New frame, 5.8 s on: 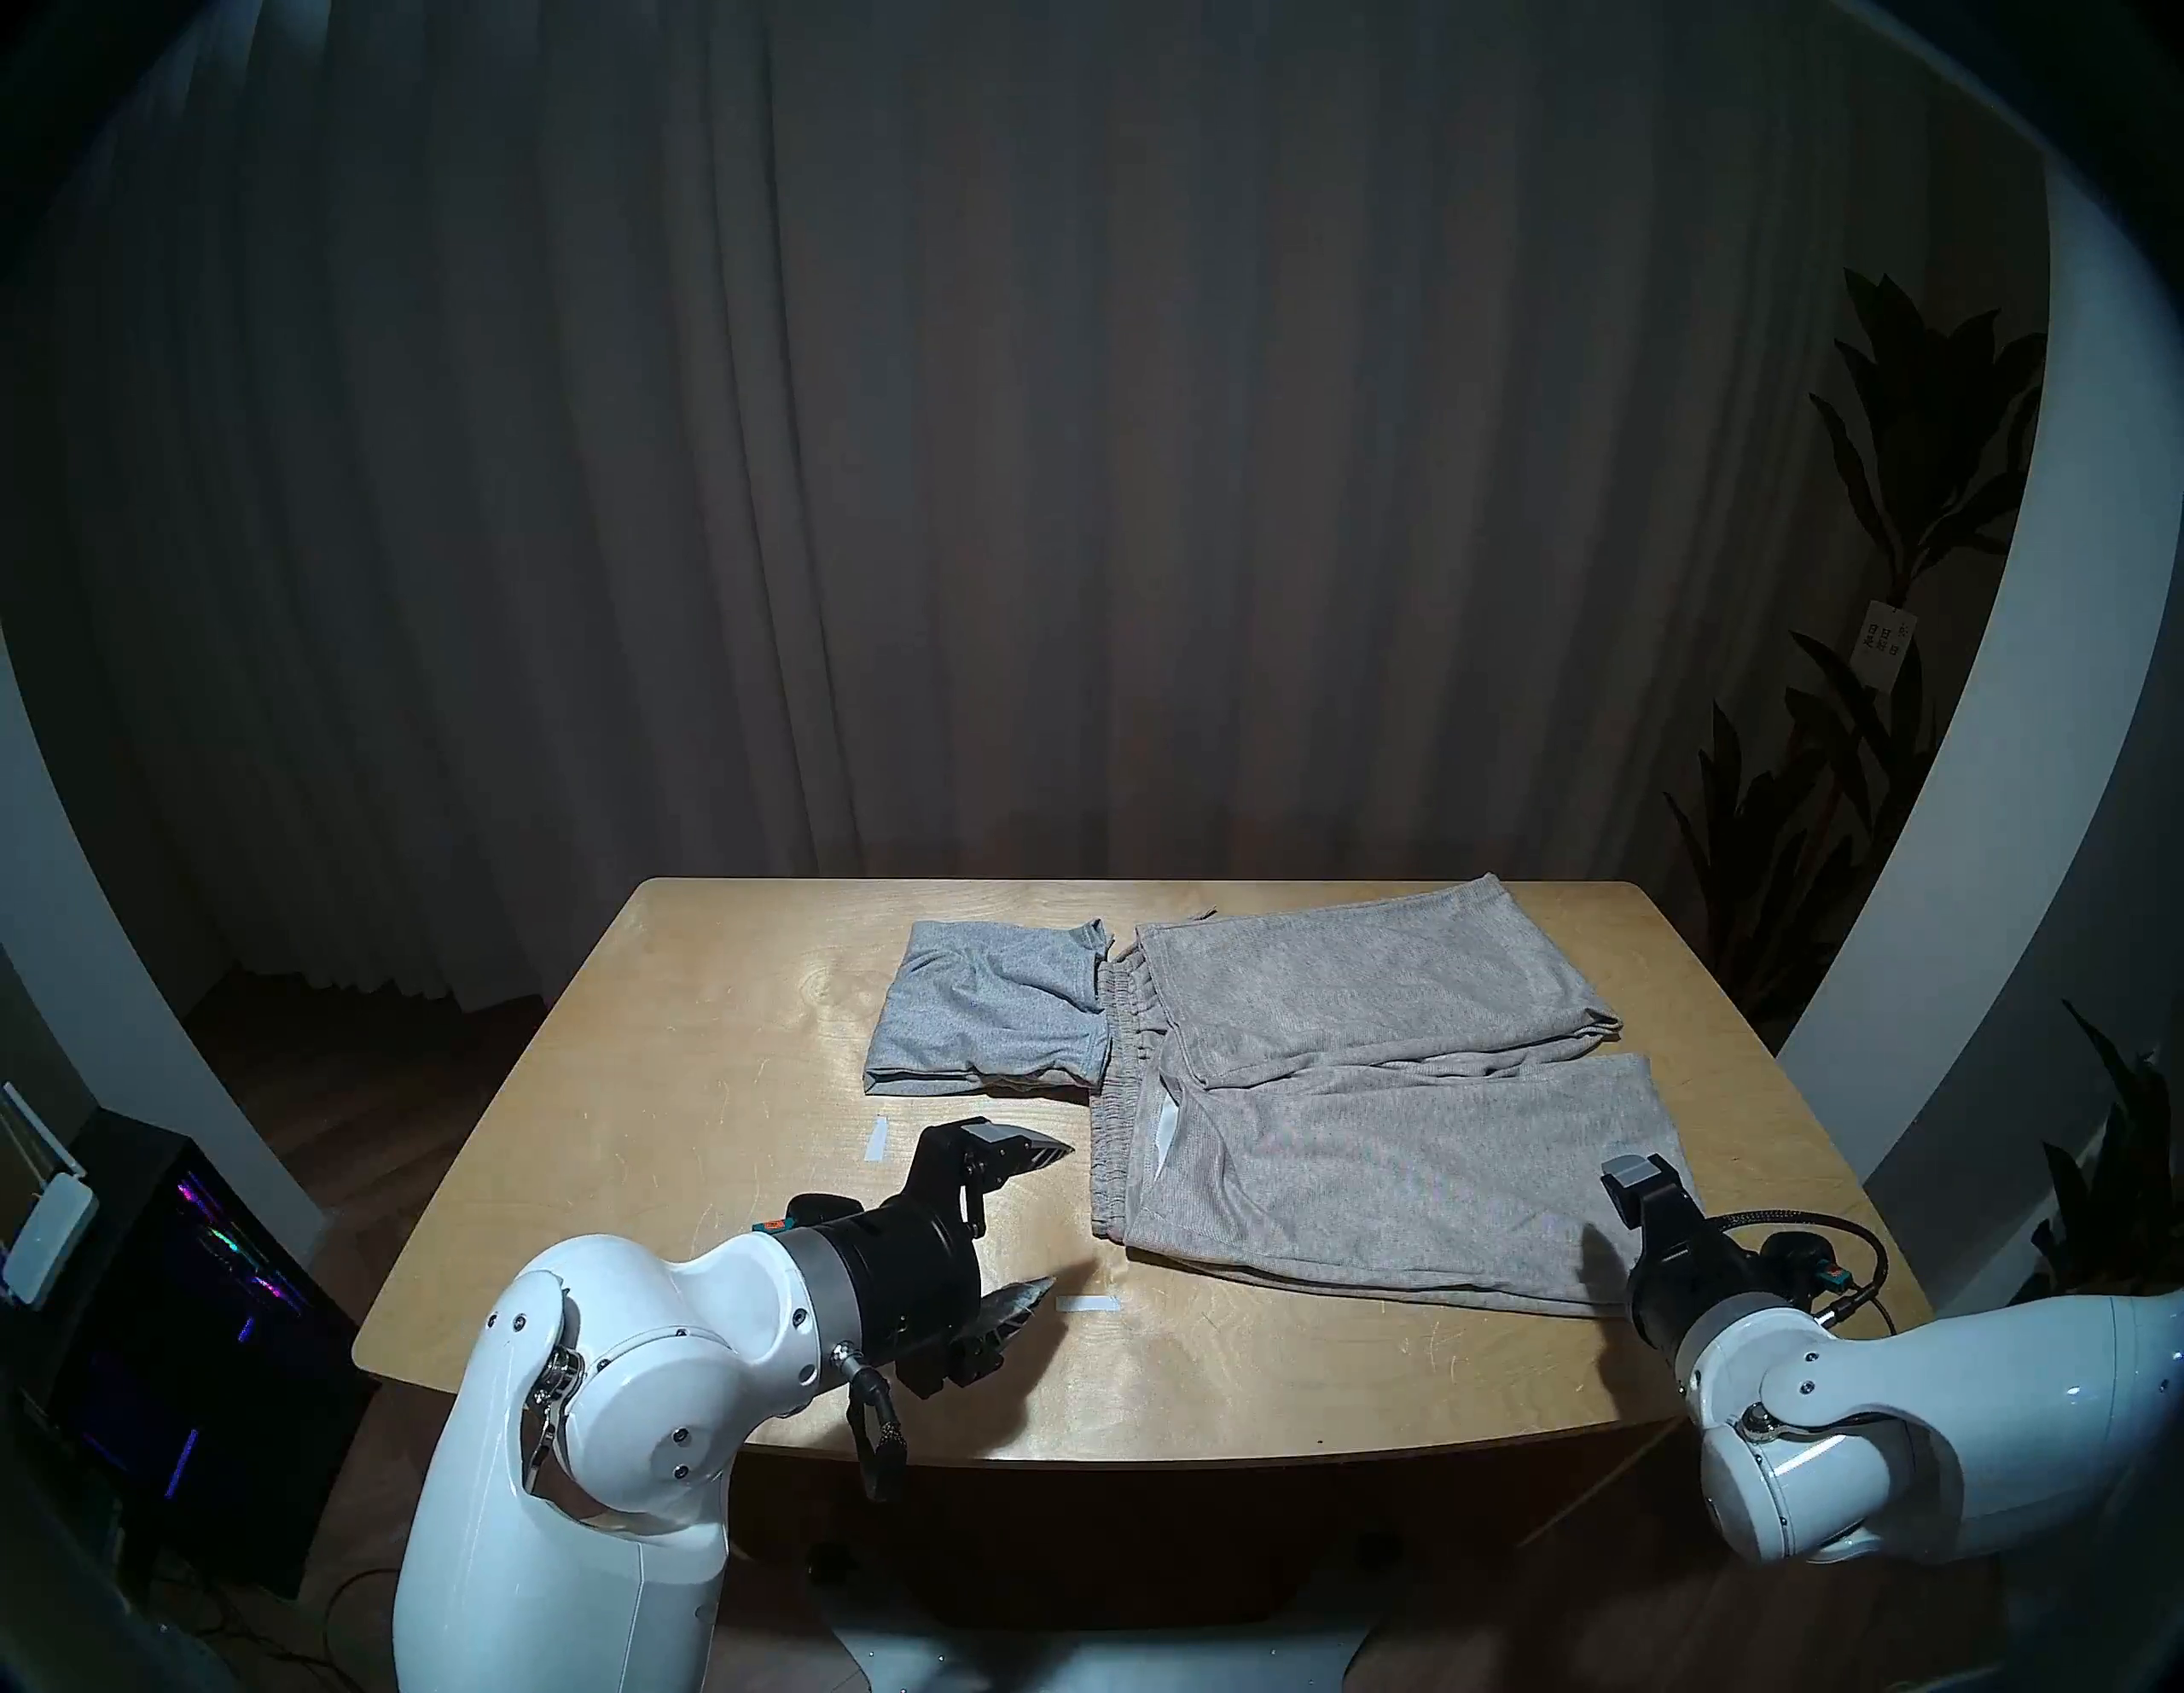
robot's left gripper: [1054, 1275]/[1070, 1159] [1015, 1299]/[1031, 1185] [1011, 1304]/[1030, 1191] [1019, 1304]/[1042, 1193] [1027, 1298]/[1052, 1189] [1052, 1295]/[1082, 1188] [1109, 1299]/[1143, 1193] [1165, 1308]/[1204, 1203] [1183, 1308]/[1226, 1205] [1176, 1298]/[1219, 1198] [1180, 1277]/[1221, 1177]
robot's right gripper: [1635, 1255]/[1606, 1165] [1644, 1289]/[1620, 1193] [1640, 1289]/[1624, 1189] [1592, 1280]/[1581, 1177] [1564, 1283]/[1556, 1180] [1590, 1317]/[1578, 1215] [1613, 1316]/[1602, 1218] [1622, 1312]/[1611, 1219] stops

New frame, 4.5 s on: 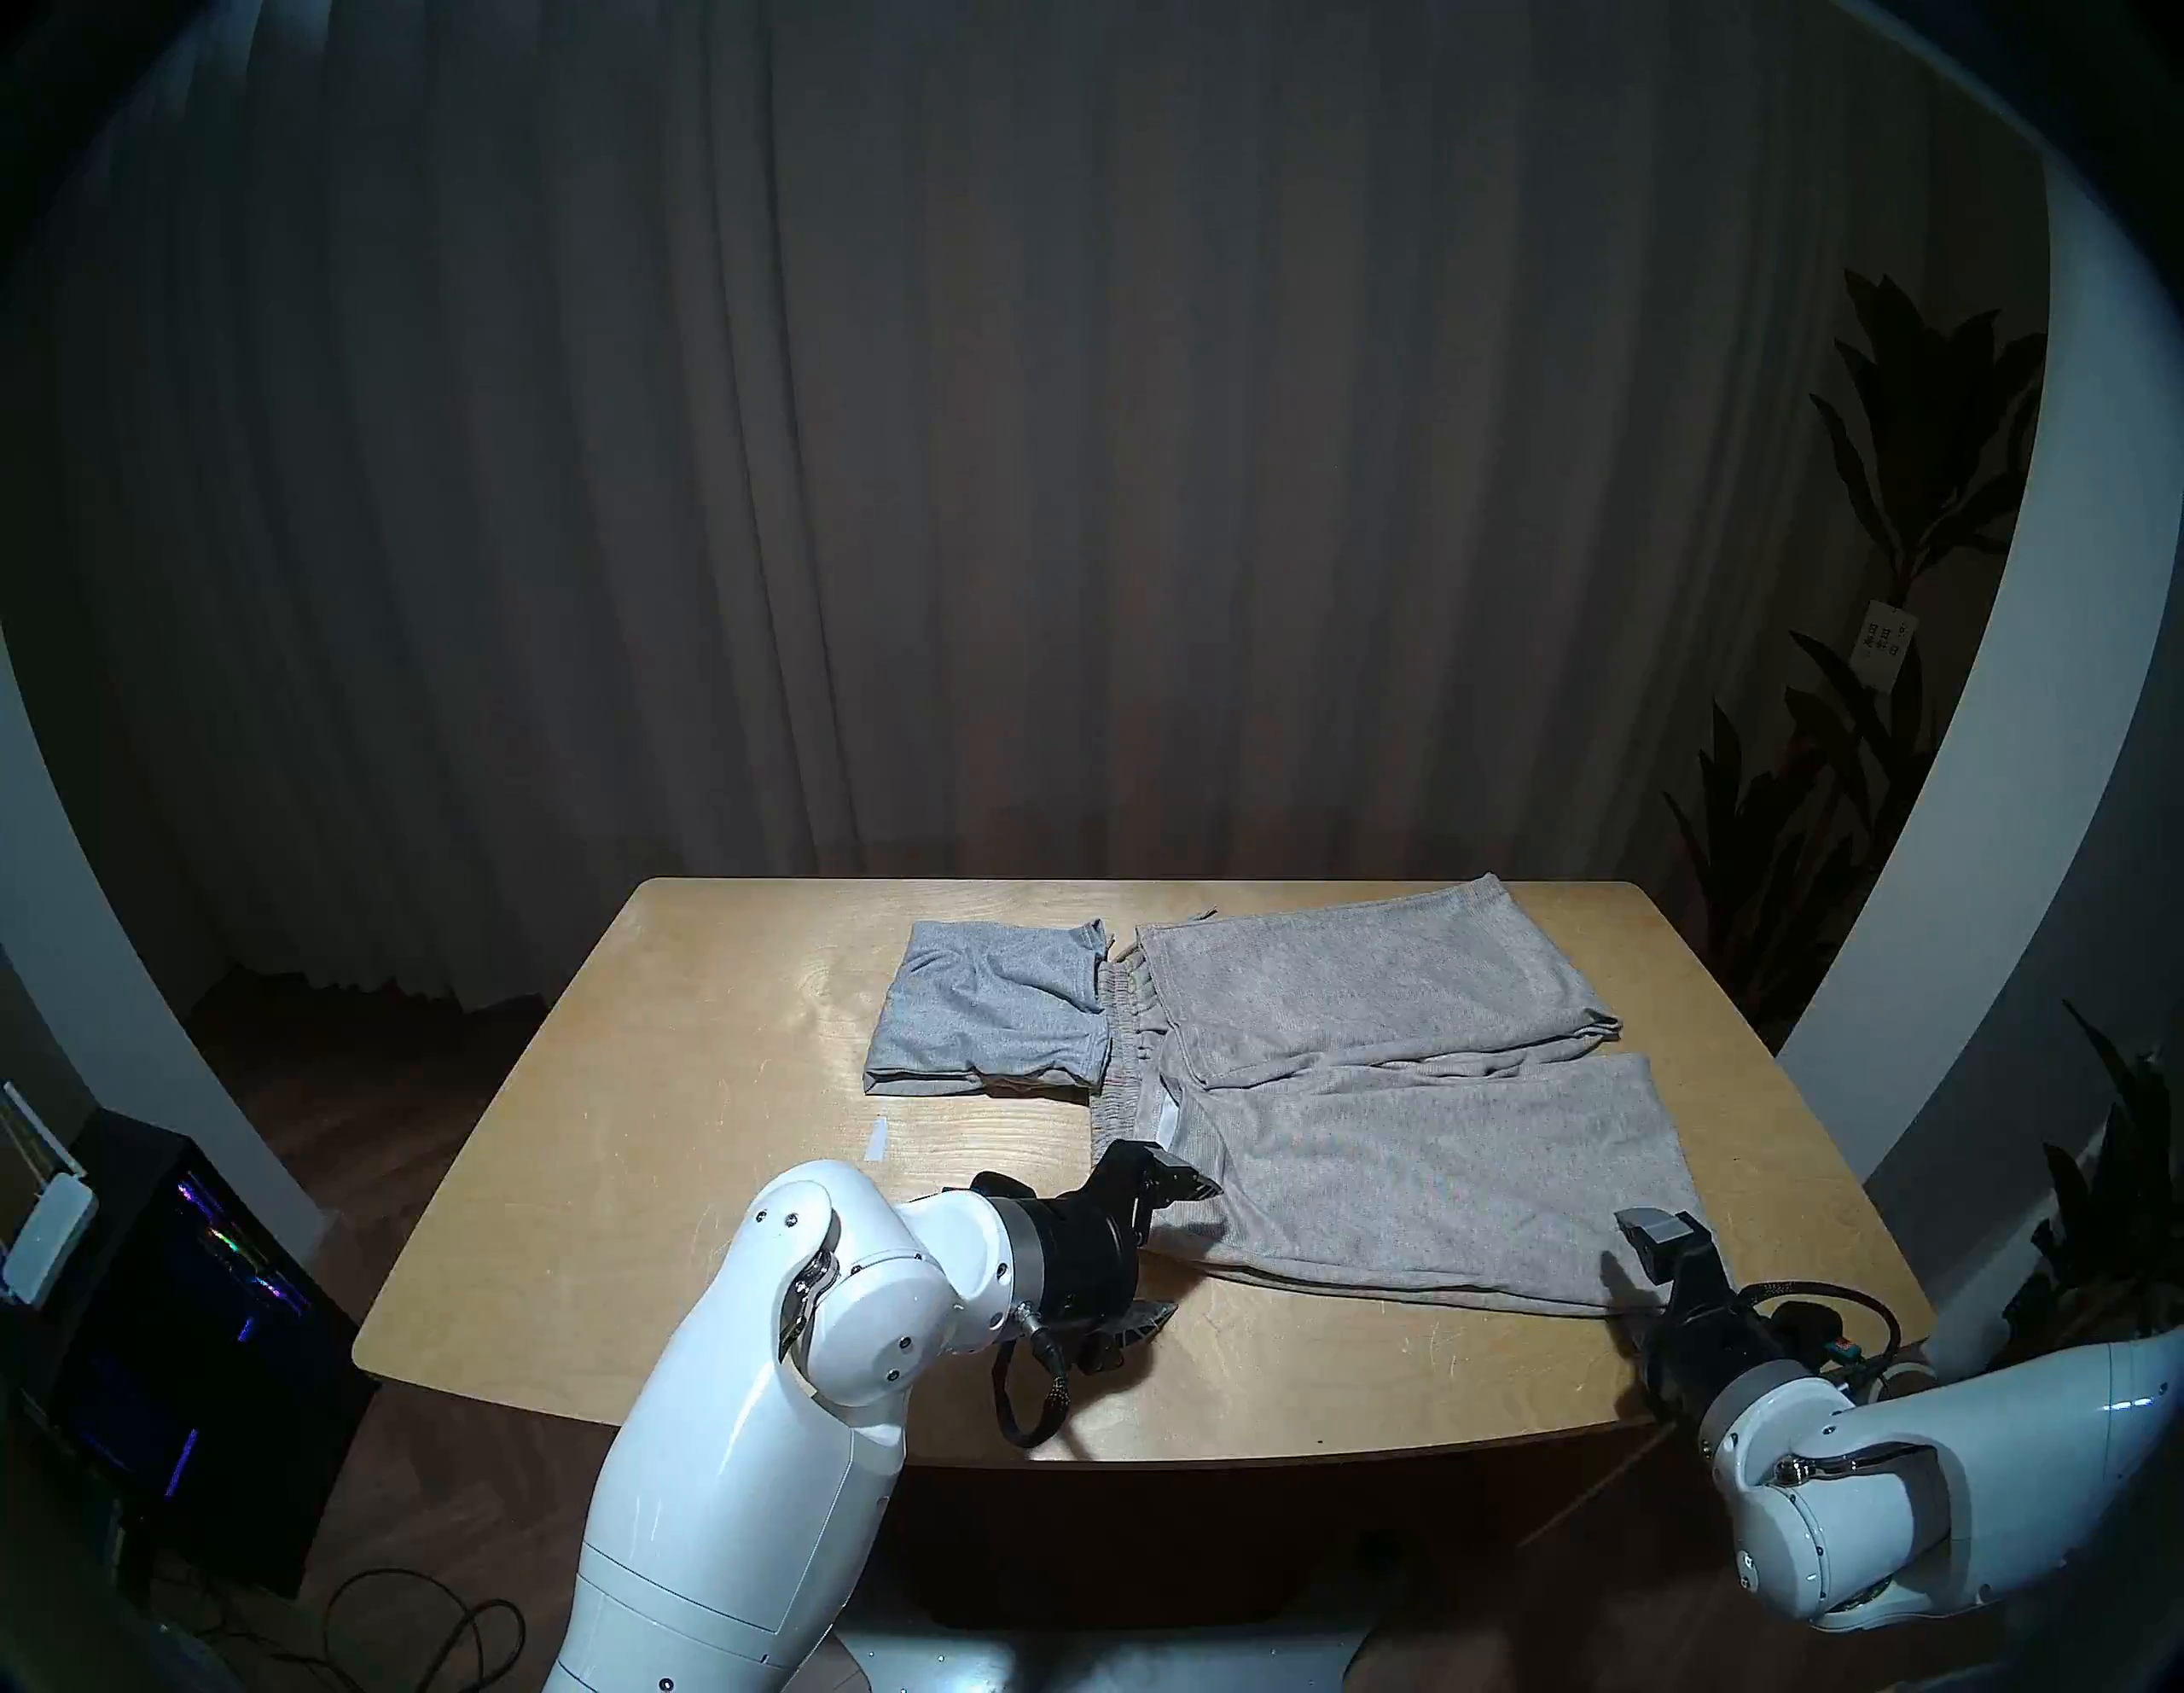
robot's left gripper: [1176, 1298]/[1219, 1198] [1180, 1277]/[1221, 1177] [1185, 1258]/[1225, 1159] [1193, 1241]/[1230, 1143] [1199, 1227]/[1235, 1129] [1201, 1219]/[1235, 1123] [1200, 1212]/[1218, 1160] [1205, 1198]/[1215, 1170] stops
robot's right gripper: [1622, 1303]/[1615, 1215] [1621, 1299]/[1616, 1213] [1618, 1296]/[1617, 1213] [1623, 1285]/[1626, 1205] [1650, 1266]/[1654, 1191] [1670, 1256]/[1676, 1184] [1680, 1257]/[1688, 1192] [1681, 1253]/[1695, 1187] [1679, 1242]/[1690, 1201] [1658, 1245]/[1672, 1204] [1635, 1258]/[1670, 1180]

